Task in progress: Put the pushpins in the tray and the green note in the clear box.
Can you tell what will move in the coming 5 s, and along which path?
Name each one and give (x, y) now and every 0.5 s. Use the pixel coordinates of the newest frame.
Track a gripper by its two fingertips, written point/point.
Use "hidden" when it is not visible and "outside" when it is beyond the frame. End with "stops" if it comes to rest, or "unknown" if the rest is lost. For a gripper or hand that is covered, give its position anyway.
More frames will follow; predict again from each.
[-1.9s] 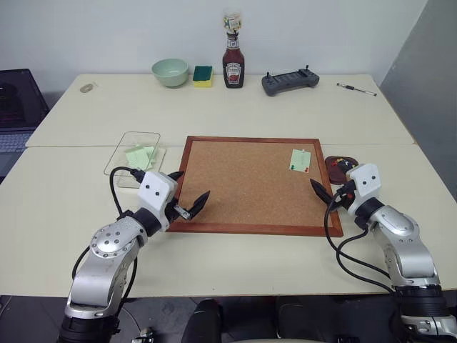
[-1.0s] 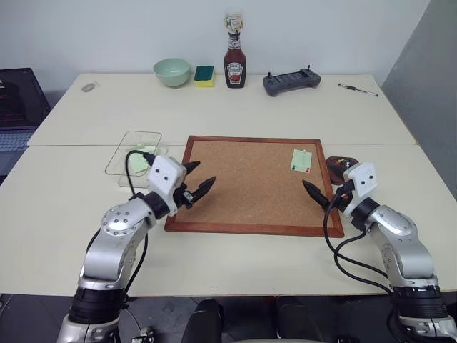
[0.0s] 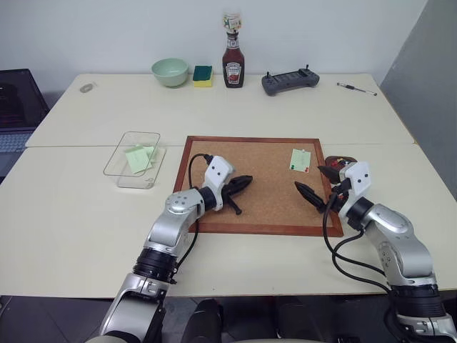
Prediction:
white pushpin: (303, 151) (303, 151) (303, 151) hidden hidden hidden hidden hidden (346, 165) (346, 165) hidden
left gripper: (251, 176)/(253, 178) (254, 182)/(255, 185) (254, 183)/(255, 185) (254, 183)/(255, 185) (254, 184)/(256, 186) (255, 184)/(256, 186) (255, 185)/(256, 187) (256, 185)/(257, 187) stops
right gripper: (294, 182)/(318, 166) (289, 160)/(312, 148) (289, 153)/(306, 146) (298, 153)/(304, 149) (301, 152)/(304, 150) (302, 150)/(305, 147) (311, 146)/(313, 143) (343, 161)/(345, 158) (342, 165)/(348, 160) (331, 168)/(346, 158) (300, 176)/(314, 166)

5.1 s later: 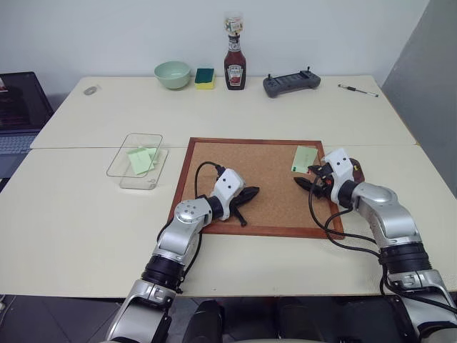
red pushpin: (308, 171) (308, 171) hidden hidden hidden hidden (346, 171) (346, 171) hidden (347, 171) (347, 171)
right gripper: (293, 178)/(308, 167) (295, 177)/(308, 167) (304, 171)/(306, 169) (304, 167)/(306, 165) (314, 162)/(316, 160) (340, 167)/(342, 165) (344, 172)/(349, 166) (340, 170)/(354, 159) (295, 173)/(310, 160) (286, 173)/(300, 162) (292, 171)/(296, 167)

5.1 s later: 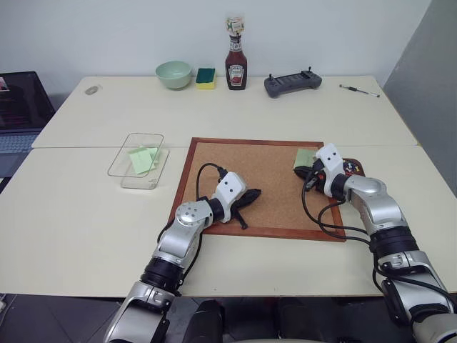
green paper note: (305, 161) (297, 162) (275, 166) (275, 166) (273, 166) stops
left gripper: (260, 189)/(261, 191) (259, 189)/(261, 191) (260, 189)/(261, 191) (259, 186)/(260, 189) (254, 179)/(256, 182) (254, 182)/(256, 184) (252, 184)/(254, 186) (252, 184)/(253, 186) (246, 182)/(249, 186) (234, 177)/(241, 187) (226, 162)/(241, 179)
right gripper: (293, 170)/(295, 168) (292, 166)/(293, 163) (289, 154)/(290, 152) (298, 158)/(299, 156) (326, 161)/(328, 159) (337, 165)/(339, 163) (334, 169)/(344, 161) (326, 167)/(347, 155) (308, 166)/(332, 154) (276, 172)/(296, 161) (272, 166)/(290, 158)

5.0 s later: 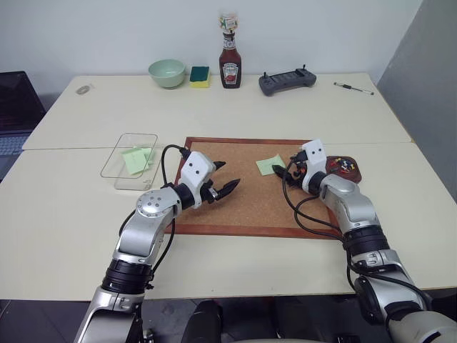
green paper note: (271, 166) (270, 166) (265, 167) (258, 167) (253, 168) (251, 167) (251, 166) (252, 166) (239, 162) (166, 135) (130, 149)
left gripper: (226, 162)/(241, 179) (226, 160)/(241, 176) (227, 158)/(241, 173) (231, 154)/(245, 169) (238, 149)/(254, 170) (246, 161)/(259, 178) (256, 173)/(258, 175) (255, 172)/(257, 174) (241, 166)/(243, 168) (168, 141)/(170, 143) (117, 147)/(124, 150)
right gripper: (272, 166)/(290, 158) (274, 165)/(282, 160) (273, 162)/(274, 160) (264, 160)/(266, 158) (261, 159)/(262, 157) (259, 159)/(261, 157) (258, 158)/(260, 156) (258, 160)/(261, 156) (257, 171)/(266, 155) (237, 191)/(247, 162) (221, 190)/(230, 159)

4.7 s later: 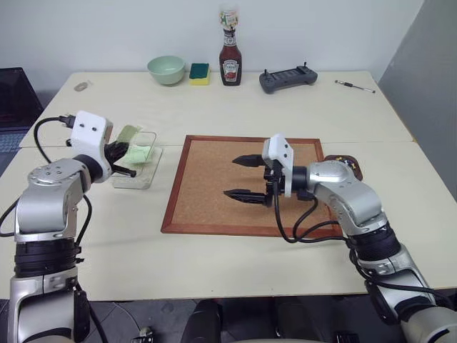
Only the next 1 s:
green paper note: (126, 138) (133, 156) hidden
left gripper: (127, 143)/(129, 145) (111, 149)/(121, 154) (142, 136)/(163, 146)
right gripper: (224, 192)/(232, 161) (219, 189)/(229, 157) (240, 178)/(255, 150)

